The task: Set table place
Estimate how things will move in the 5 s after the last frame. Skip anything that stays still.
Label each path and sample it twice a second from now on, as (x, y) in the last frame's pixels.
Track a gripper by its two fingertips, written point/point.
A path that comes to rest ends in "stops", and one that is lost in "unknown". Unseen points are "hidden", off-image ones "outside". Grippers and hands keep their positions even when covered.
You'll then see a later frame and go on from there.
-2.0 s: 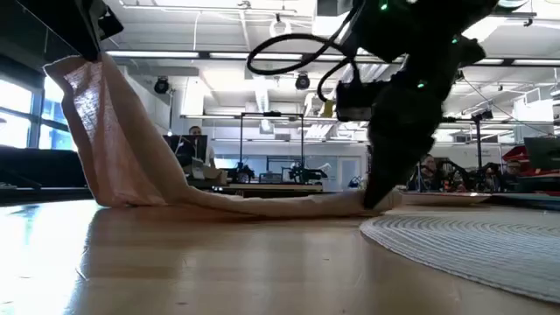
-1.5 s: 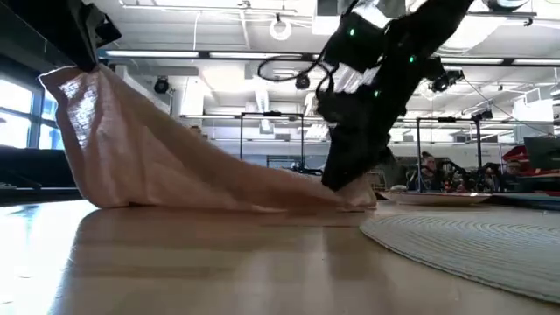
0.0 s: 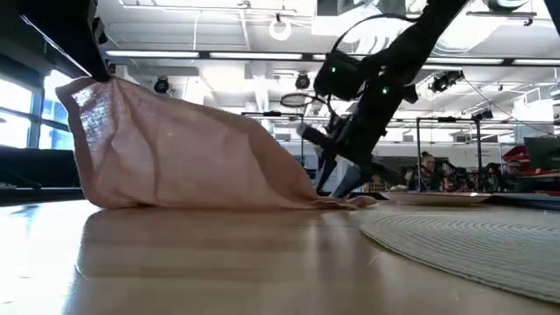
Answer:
pink cloth napkin: (184, 153) (184, 157) (189, 155) (213, 143) (273, 176) (312, 193) (317, 189) (312, 164) (300, 112) (313, 114) (321, 157)
left gripper: (102, 81)/(109, 80) (101, 88)/(107, 86) (99, 83)/(105, 81) (79, 62)/(86, 60) outside outside outside (5, 160)/(12, 156) (13, 57)/(22, 54) outside outside
right gripper: (316, 192)/(333, 198) (323, 167)/(336, 174) (351, 198)/(357, 198) (430, 151)/(436, 152) outside outside outside outside outside outside outside

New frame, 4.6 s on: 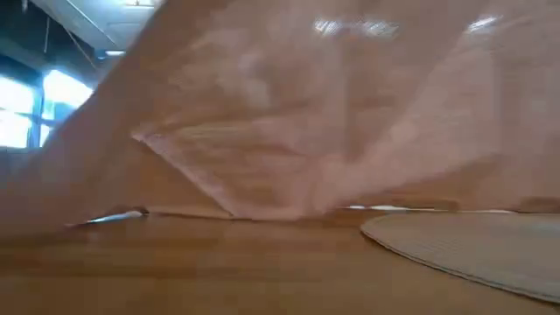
pink cloth napkin: (315, 114) (323, 167) (331, 221) (326, 209) (281, 130) (290, 123) (308, 147) (325, 170) (328, 200) (327, 206) (326, 207)
round white woven placemat: (481, 249) hidden hidden hidden (476, 254) (457, 273) stops
left gripper: outside outside outside outside outside outside outside (164, 118)/(169, 116) (170, 146)/(178, 135) (182, 166)/(193, 156) (195, 182)/(209, 175)
right gripper: outside outside outside outside outside outside outside (546, 116)/(555, 117) (539, 143)/(548, 144) (535, 150)/(543, 151) (531, 151)/(539, 152)

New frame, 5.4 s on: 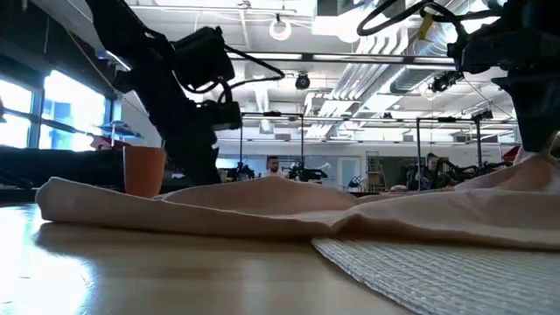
pink cloth napkin: (326, 208) (326, 208) (326, 207) (323, 206) (320, 204) (319, 204) (317, 204) (309, 201) (305, 195) (314, 198) (314, 211)
round white woven placemat: (457, 273) (457, 273) (457, 273) (448, 272) (439, 272) stops
left gripper: (206, 194)/(221, 191) (210, 192)/(223, 191) (205, 194)/(220, 192) (200, 194)/(215, 192) (196, 194)/(210, 192) (194, 194)/(206, 192) (194, 194)/(203, 192) (186, 169)/(192, 168) (166, 147)/(171, 145) (154, 162)/(160, 160) (149, 172)/(154, 170)
right gripper: (528, 151)/(536, 152) (523, 151)/(532, 151) (524, 151)/(533, 151) (522, 151)/(531, 151) (520, 151)/(529, 151) (518, 151)/(527, 151) (518, 151)/(526, 151) (517, 151)/(526, 151) (501, 151)/(510, 152) (490, 160)/(498, 161) (488, 153)/(502, 150)

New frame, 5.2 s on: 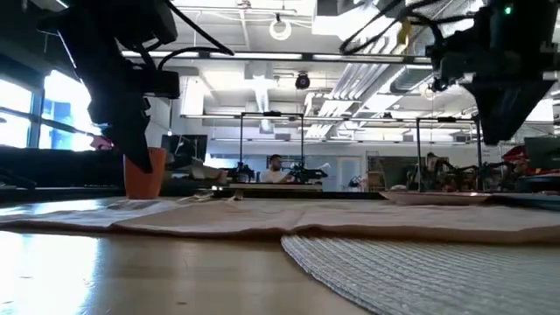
pink cloth napkin: (311, 218) (311, 218) (311, 218) (318, 217) (327, 216) (346, 216) (337, 210) (336, 213) (335, 213) (345, 214) (341, 209)
round white woven placemat: (436, 271) (436, 271) (436, 271) (433, 271) (428, 270) (411, 269) (411, 269) (411, 269) (411, 269) (410, 268) (402, 265)
left gripper: (147, 173)/(152, 171) (86, 149)/(93, 144) (0, 206)/(26, 199) (20, 199)/(36, 196) (44, 187)/(52, 184) (80, 148)/(89, 144) (138, 95)/(145, 91) (143, 124)/(150, 119) (126, 133)/(133, 129) (122, 139)/(129, 135) (126, 155)/(136, 151)
right gripper: (487, 144)/(506, 140) (506, 69)/(522, 89) (480, 84)/(497, 101) (432, 71)/(448, 92) (370, 61)/(385, 83) (254, 58)/(264, 74) (201, 119)/(209, 129) (181, 159)/(190, 166) (176, 184)/(186, 189) (171, 193)/(177, 197) (210, 172)/(215, 174)

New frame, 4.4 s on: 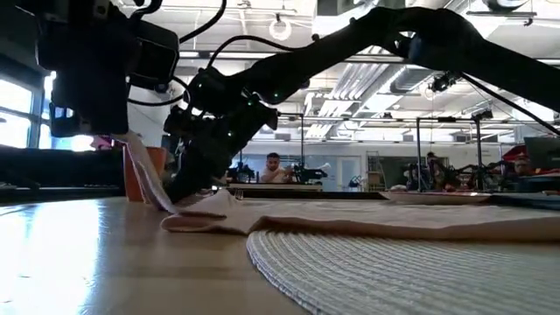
pink cloth napkin: (346, 215) (342, 210) (338, 204) (341, 203) (346, 202) (347, 199) (333, 184) (314, 167) (308, 159) (316, 165) (333, 177)
round white woven placemat: (411, 269) (403, 265) (395, 262) (394, 262) (394, 262) (394, 262) (393, 261) (389, 260) stops
left gripper: (121, 136)/(128, 132) (126, 152)/(135, 148) (130, 168)/(141, 163) (157, 178)/(168, 174) (188, 187)/(201, 184) (218, 185)/(229, 183) (230, 140)/(235, 138) (215, 98)/(221, 96) (233, 82)/(238, 80) (262, 93)/(267, 90) (292, 125)/(297, 122)
right gripper: (164, 198)/(169, 201) (202, 176)/(207, 179) (241, 154)/(245, 156) (265, 150)/(270, 152) (287, 151)/(292, 152) (302, 144)/(307, 145) (294, 113)/(300, 114) (291, 104)/(296, 106) (317, 99)/(323, 102) (350, 115)/(357, 117) (392, 142)/(401, 143)

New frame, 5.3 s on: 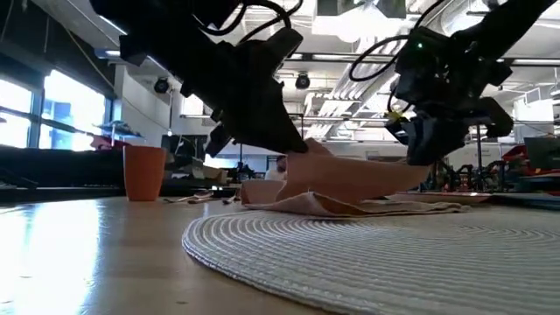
pink cloth napkin: (337, 185) (339, 183) (341, 186) (343, 186) (352, 185) (350, 181) (338, 177) (307, 173) (301, 171) (308, 173) (323, 178)
left gripper: (303, 152)/(308, 149) (303, 146)/(308, 143) (316, 147)/(321, 142) (319, 146)/(325, 141) (324, 153)/(330, 147) (322, 148)/(328, 143) (307, 136)/(313, 132) (258, 116)/(263, 114) (251, 112)/(257, 110) (262, 121)/(268, 119) (284, 138)/(290, 136)
right gripper: (410, 164)/(421, 164) (418, 167)/(427, 169) (416, 174)/(436, 180) (423, 178)/(448, 188) (431, 177)/(458, 188) (414, 169)/(431, 175) (385, 156)/(390, 158) (335, 131)/(340, 134) (323, 123)/(328, 126) (338, 133)/(344, 136) (373, 155)/(378, 158)

